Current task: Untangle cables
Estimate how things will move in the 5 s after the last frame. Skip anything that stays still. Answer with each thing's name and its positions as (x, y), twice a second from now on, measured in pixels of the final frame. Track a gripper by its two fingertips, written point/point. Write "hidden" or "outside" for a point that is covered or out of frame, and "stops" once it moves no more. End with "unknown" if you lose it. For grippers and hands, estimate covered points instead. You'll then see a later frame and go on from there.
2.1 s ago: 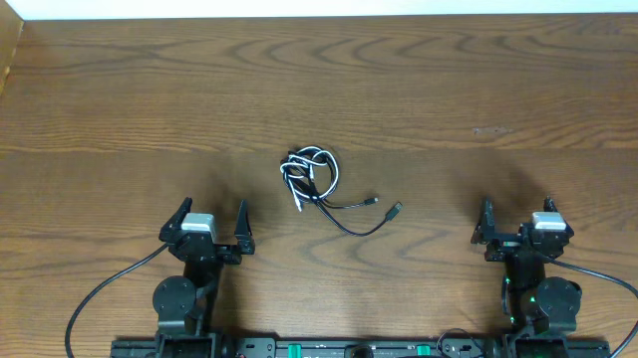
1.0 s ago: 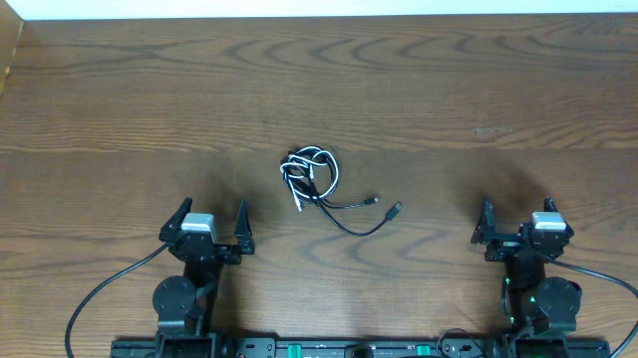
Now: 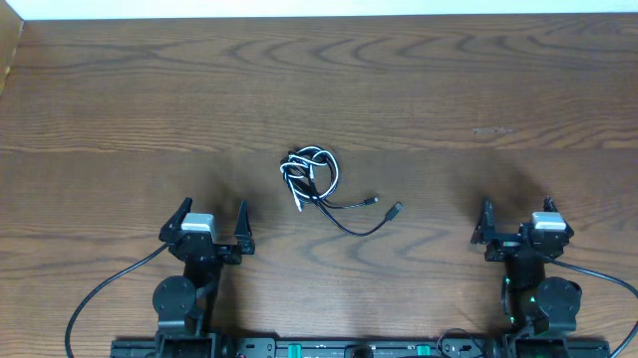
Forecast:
robot's left gripper: (205, 189)/(256, 197) (205, 189)/(256, 197) (206, 190)/(256, 196) (207, 195)/(256, 200) (208, 190)/(256, 194) (205, 185)/(254, 187) (200, 186)/(250, 188) (202, 188)/(251, 189) (204, 188)/(253, 190) (208, 181)/(256, 184) (209, 170)/(257, 174)

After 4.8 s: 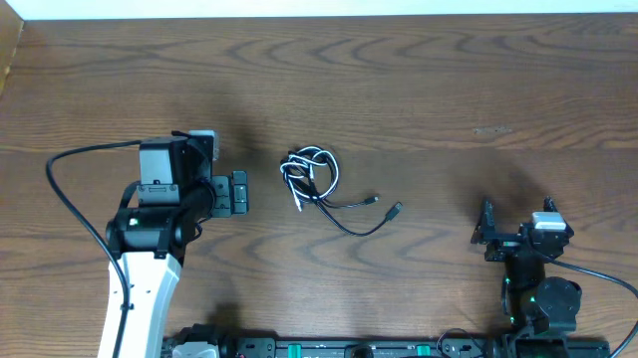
robot's left gripper: (208, 169)/(257, 173) (209, 175)/(257, 178) (225, 177)/(270, 181) (234, 170)/(278, 178) (234, 169)/(278, 177) (248, 163)/(291, 173) (271, 149)/(309, 166) (285, 158)/(326, 160) (312, 144)/(354, 133) (300, 156)/(330, 128) (298, 162)/(327, 135)

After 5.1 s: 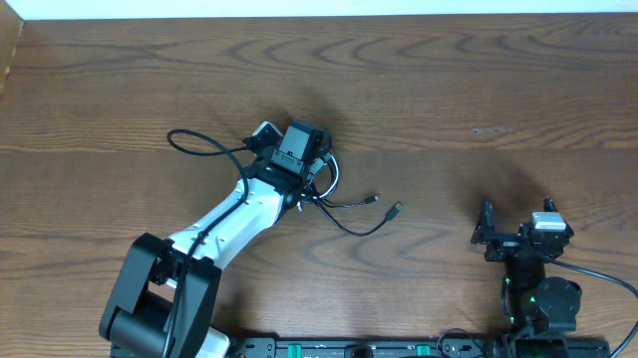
white cable: (309, 174) (310, 176) (308, 177) (306, 179) (330, 177) (354, 175) (372, 179) (373, 178) (370, 166) (372, 146) (365, 131)
black cable: (327, 190) (327, 191) (325, 192) (321, 195) (336, 193) (352, 192) (364, 195) (365, 195) (363, 183) (367, 164) (365, 154)
robot's left gripper: (297, 165)/(327, 137) (303, 165)/(321, 148) (310, 158)/(315, 153) (312, 151)/(313, 150) (322, 129)/(324, 129) (362, 152)/(364, 153) (380, 172)/(381, 173) (381, 174)/(382, 175) (376, 162)/(377, 163) (377, 137)/(378, 138) (366, 116)/(367, 115)
robot's right gripper: (485, 199)/(542, 200) (485, 199)/(542, 200) (485, 199)/(542, 200) (485, 199)/(542, 200) (485, 199)/(542, 200) (485, 199)/(542, 200) (486, 198)/(543, 200) (488, 190)/(545, 190) (499, 193)/(556, 190) (474, 176)/(527, 161) (441, 179)/(476, 158)

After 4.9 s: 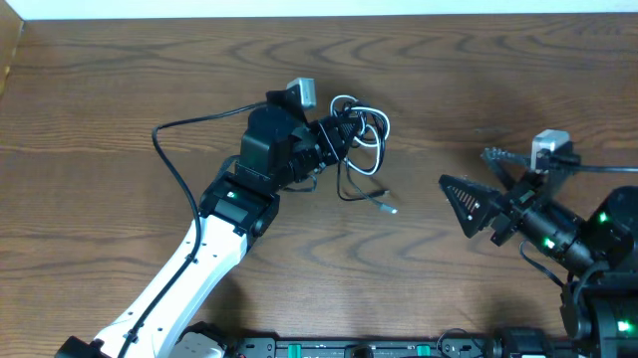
white cable: (363, 129) (373, 138) (383, 137) (390, 137) (387, 144) (400, 153) (403, 156) (399, 166) (387, 167) (367, 158) (366, 147)
black cable: (362, 152) (377, 159) (386, 159) (392, 159) (391, 166) (400, 174) (402, 176) (399, 184) (393, 185) (378, 177) (373, 167)
robot's left gripper: (366, 117)/(368, 117) (374, 121)/(375, 120) (391, 119)/(392, 118) (395, 123)/(396, 122) (386, 126)/(387, 125) (401, 134)/(402, 134) (408, 140)/(409, 140) (400, 149)/(401, 148) (392, 153)/(393, 154) (371, 137)/(372, 137) (334, 115)/(336, 114)
robot's right gripper: (442, 179)/(480, 156) (440, 167)/(471, 157) (402, 186)/(426, 165) (395, 184)/(414, 167) (396, 185)/(416, 169) (406, 174)/(419, 165) (411, 173)/(411, 173) (403, 172)/(403, 172) (400, 173)/(400, 173) (400, 181)/(400, 181) (408, 201)/(414, 198)

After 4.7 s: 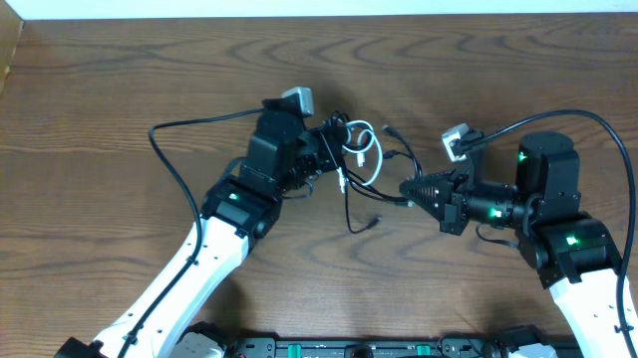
white cable: (358, 151) (371, 144) (384, 138) (394, 133) (392, 138) (375, 138) (375, 129) (390, 167) (394, 166) (394, 161) (380, 149)
black cable: (370, 171) (376, 164) (381, 157) (385, 152) (381, 155) (365, 151) (370, 148) (387, 176) (388, 178) (386, 175) (375, 164)
robot's left gripper: (354, 126)/(355, 125) (335, 111)/(337, 111) (355, 119)/(356, 119) (405, 138)/(407, 139) (401, 132)/(403, 133) (370, 114)/(371, 114) (388, 135)/(389, 135) (396, 168)/(397, 169) (399, 177)/(400, 179) (396, 168)/(398, 170) (377, 145)/(378, 146)
robot's right gripper: (401, 187)/(401, 187) (400, 205)/(433, 193) (395, 197)/(426, 177) (394, 197)/(407, 180) (399, 193)/(399, 193) (400, 204)/(400, 204) (393, 209)/(423, 190) (395, 198)/(420, 181) (403, 189)/(412, 182) (408, 185)/(408, 185) (404, 184)/(404, 184)

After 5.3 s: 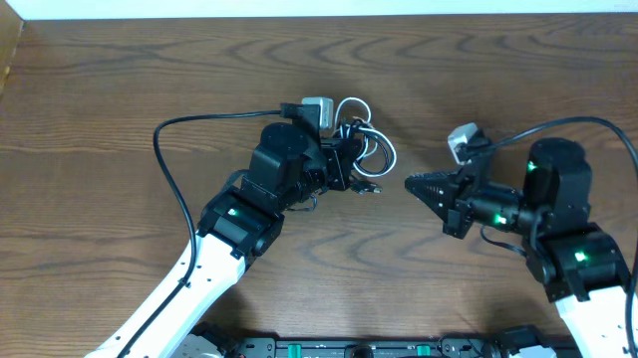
white cable: (365, 140) (380, 149) (397, 158) (396, 161) (395, 160) (394, 159) (394, 157) (394, 148) (402, 148) stops
black cable: (364, 157) (377, 166) (391, 175) (390, 178) (389, 177) (388, 176) (387, 173) (387, 167) (393, 167) stops
robot's left gripper: (368, 138)/(370, 139) (382, 149)/(383, 149) (395, 158)/(396, 158) (395, 162)/(396, 163) (395, 162)/(396, 163) (394, 161)/(395, 162) (393, 159)/(394, 160) (388, 152)/(390, 153) (400, 155)/(401, 156) (410, 167)/(411, 169) (395, 145)/(397, 146)
robot's right gripper: (406, 183)/(406, 183) (401, 194)/(430, 164) (401, 198)/(430, 170) (401, 199)/(430, 172) (402, 199)/(431, 173) (408, 190)/(444, 169) (409, 188)/(445, 167) (406, 186)/(441, 164) (409, 185)/(436, 165) (422, 174)/(422, 174) (418, 180)/(418, 180)

